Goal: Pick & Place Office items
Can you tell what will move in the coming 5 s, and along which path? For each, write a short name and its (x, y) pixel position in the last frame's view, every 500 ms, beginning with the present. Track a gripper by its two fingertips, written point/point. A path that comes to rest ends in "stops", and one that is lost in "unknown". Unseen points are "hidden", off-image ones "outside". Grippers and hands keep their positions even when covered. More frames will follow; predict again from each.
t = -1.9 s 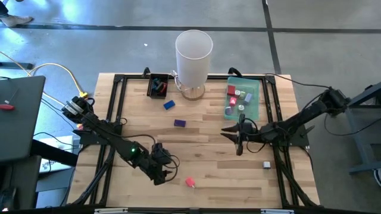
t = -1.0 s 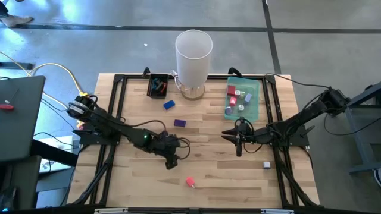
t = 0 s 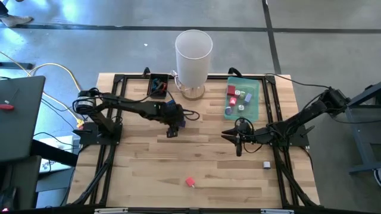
robot's left gripper: (177, 117)/(178, 127) (179, 118)/(180, 128) (179, 120)/(180, 130) (179, 125)/(180, 129) (174, 122)/(175, 127) (160, 101)/(163, 106) (146, 87)/(151, 89) (148, 87)/(153, 88) (150, 88)/(155, 89) (153, 89)/(158, 90) (155, 89)/(160, 90)

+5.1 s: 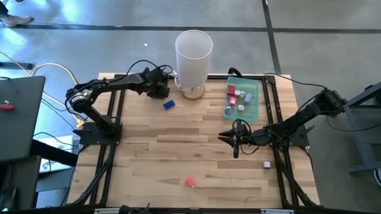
robot's left gripper: (155, 89)/(159, 90) (154, 89)/(160, 90) (154, 89)/(160, 90) (154, 91)/(159, 92) (154, 91)/(159, 92) (154, 91)/(161, 93) (156, 84)/(163, 88) (169, 118)/(172, 127) (174, 159)/(171, 171) (182, 173)/(178, 184) (189, 176)/(184, 185)

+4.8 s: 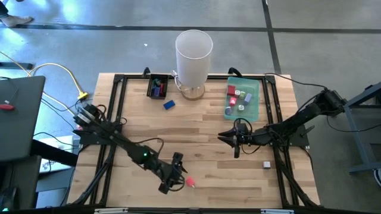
pink pencil sharpener: (190, 182) (190, 182) (190, 181) (191, 181) (191, 181) (193, 175) (194, 166) (194, 161) (195, 151) (195, 147) (195, 150)
robot's left gripper: (187, 174)/(183, 184) (191, 175)/(186, 184) (193, 177)/(188, 186) (193, 178)/(188, 187) (193, 180)/(190, 185) (195, 176)/(192, 182) (197, 162)/(195, 168) (196, 160)/(195, 166) (197, 147)/(197, 154) stops
robot's right gripper: (217, 138)/(218, 135) (217, 139)/(218, 137) (218, 139)/(218, 137) (218, 139)/(218, 137) (218, 139)/(218, 137) (218, 140)/(218, 138) (218, 149)/(218, 147) (214, 153)/(212, 146) (203, 160)/(200, 149) (197, 154)/(198, 144) (198, 155)/(200, 146)

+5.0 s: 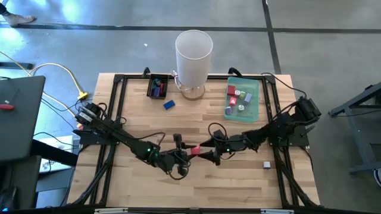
pink pencil sharpener: (195, 150) (197, 150) (198, 148) (199, 146) (199, 146) (199, 147) (199, 147) (200, 147) (211, 135) (230, 118) hidden
robot's left gripper: (197, 147)/(197, 153) (198, 147)/(199, 153) (200, 144)/(201, 150) (200, 143)/(201, 149) (200, 143)/(201, 149) (200, 143)/(201, 151) (200, 144)/(201, 152) (199, 146)/(200, 159) (195, 152)/(196, 167) (191, 161)/(189, 176) (189, 161)/(188, 176)
robot's right gripper: (198, 155)/(200, 146) (197, 152)/(199, 143) (197, 152)/(198, 143) (197, 151)/(198, 144) (198, 150)/(198, 145) (198, 150)/(198, 145) (198, 151)/(198, 146) (198, 150)/(199, 145) (207, 142)/(209, 137) (232, 115)/(237, 111) (246, 106)/(252, 105)

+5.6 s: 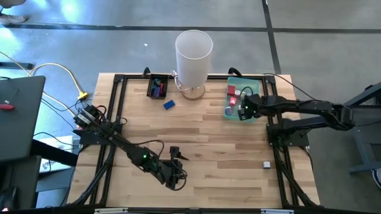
robot's right gripper: (248, 113)/(253, 111) (244, 110)/(251, 108) (223, 107)/(228, 103) (214, 131)/(214, 125) (224, 155)/(223, 147) (243, 165)/(247, 160) (258, 160)/(264, 157) (264, 161)/(271, 159) (266, 164)/(273, 162) (263, 165)/(270, 164) (261, 166)/(267, 164)

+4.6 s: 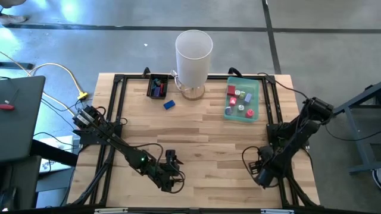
small grey pencil sharpener: hidden hidden hidden (241, 161) hidden hidden hidden hidden hidden (237, 112) hidden
robot's left gripper: (184, 165)/(182, 179) (184, 165)/(182, 179) (184, 165)/(182, 179) (181, 165)/(180, 179) (178, 157)/(175, 172) (174, 147)/(172, 161) (171, 133)/(170, 146) (169, 129)/(169, 142) (168, 130)/(168, 143) (169, 120)/(171, 133) (171, 100)/(173, 112)
robot's right gripper: (262, 165)/(269, 164) (261, 166)/(267, 164) (260, 166)/(266, 164) (250, 165)/(254, 163) (224, 148)/(227, 145) (231, 114)/(235, 111) (234, 108)/(238, 106) (233, 111)/(237, 110) (229, 111)/(239, 105) (229, 98)/(241, 90) (219, 120)/(228, 108)

